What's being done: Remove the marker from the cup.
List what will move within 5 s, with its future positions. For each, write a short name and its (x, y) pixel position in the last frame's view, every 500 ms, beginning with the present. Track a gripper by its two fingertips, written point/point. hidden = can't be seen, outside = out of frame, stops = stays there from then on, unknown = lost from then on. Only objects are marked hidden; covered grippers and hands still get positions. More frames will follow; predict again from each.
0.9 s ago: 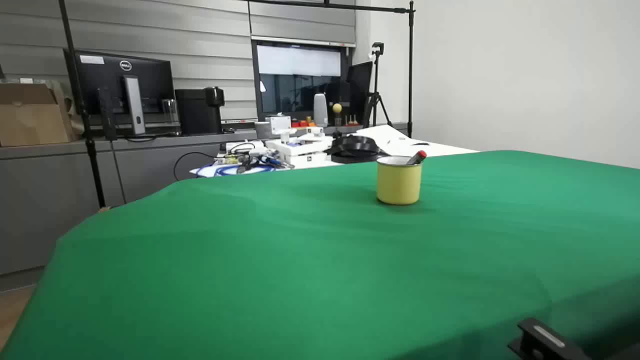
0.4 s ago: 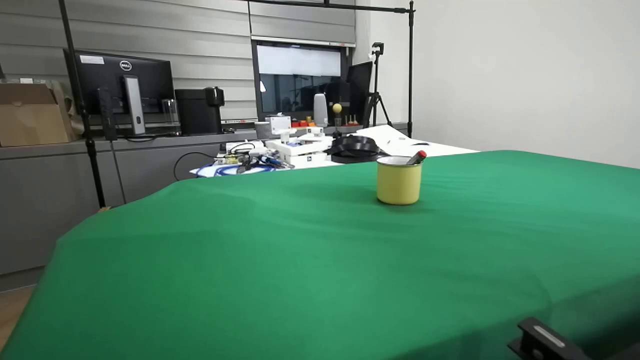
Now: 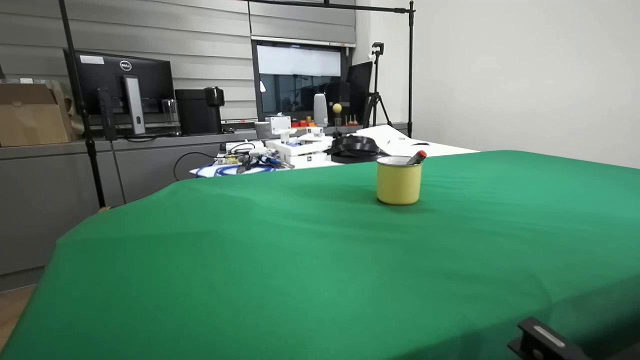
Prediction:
gripper: outside outside outside (489, 26)/(473, 17) (468, 43)/(454, 35) (467, 55)/(454, 47) (459, 108)/(445, 105) (436, 136)/(422, 136) (430, 148)/(416, 149) (431, 157)/(419, 159) (433, 158)/(427, 160)

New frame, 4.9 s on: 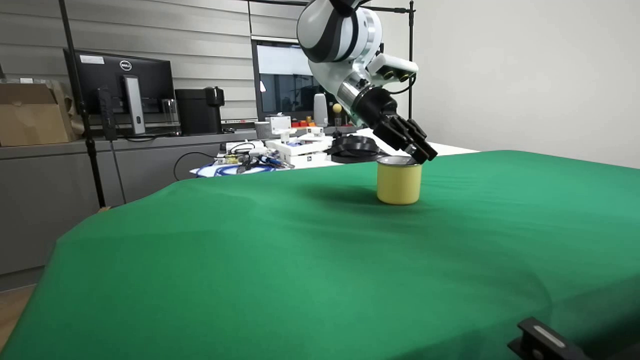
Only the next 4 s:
marker with red ends: (403, 175) (406, 171) (408, 142) (403, 111) (388, 114) (384, 144) (390, 162) (392, 168) (392, 168)
gripper: (433, 158)/(424, 162) (433, 155)/(429, 157) (435, 123)/(429, 125) (439, 72)/(434, 72) (407, 105)/(402, 106) (401, 145)/(396, 147) (403, 167)/(397, 169) (407, 147)/(387, 152) (416, 107)/(387, 113)

